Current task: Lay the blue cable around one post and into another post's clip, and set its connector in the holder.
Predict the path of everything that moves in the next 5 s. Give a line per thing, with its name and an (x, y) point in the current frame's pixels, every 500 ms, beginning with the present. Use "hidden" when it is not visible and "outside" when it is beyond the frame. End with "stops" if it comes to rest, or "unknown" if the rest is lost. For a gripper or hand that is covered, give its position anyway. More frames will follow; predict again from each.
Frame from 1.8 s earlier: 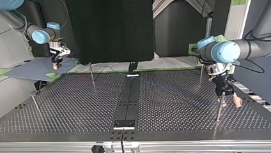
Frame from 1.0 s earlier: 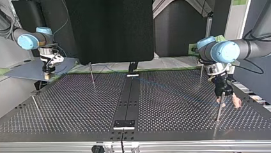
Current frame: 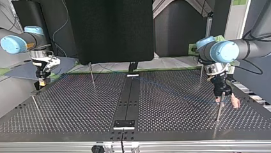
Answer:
robot's right gripper: (45, 81) (40, 84) (36, 88) (34, 88) (34, 88) (32, 88) (33, 88) stops

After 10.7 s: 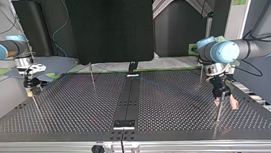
robot's left gripper: (225, 102) (224, 102) (224, 102) (224, 102) (224, 102) (224, 102) (224, 102) (225, 100) (227, 95) (224, 89) (223, 80)

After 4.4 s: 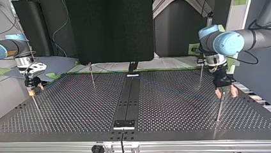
robot's left gripper: (225, 91) (223, 82) (237, 78) (247, 84) (246, 90) (241, 90) (227, 87) (227, 91) (217, 89) (218, 88) (223, 87)

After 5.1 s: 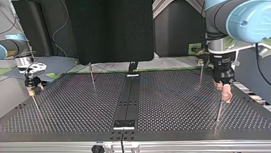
robot's left gripper: (223, 87) (219, 83) (221, 81) (224, 79) (227, 79) (227, 79) (227, 79) (227, 79) (227, 79) (212, 75) (185, 67)

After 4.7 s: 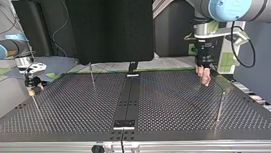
robot's left gripper: (203, 72) (177, 62) (167, 49) (164, 35) (161, 21) (153, 15) (139, 18) (139, 28) (140, 30) stops

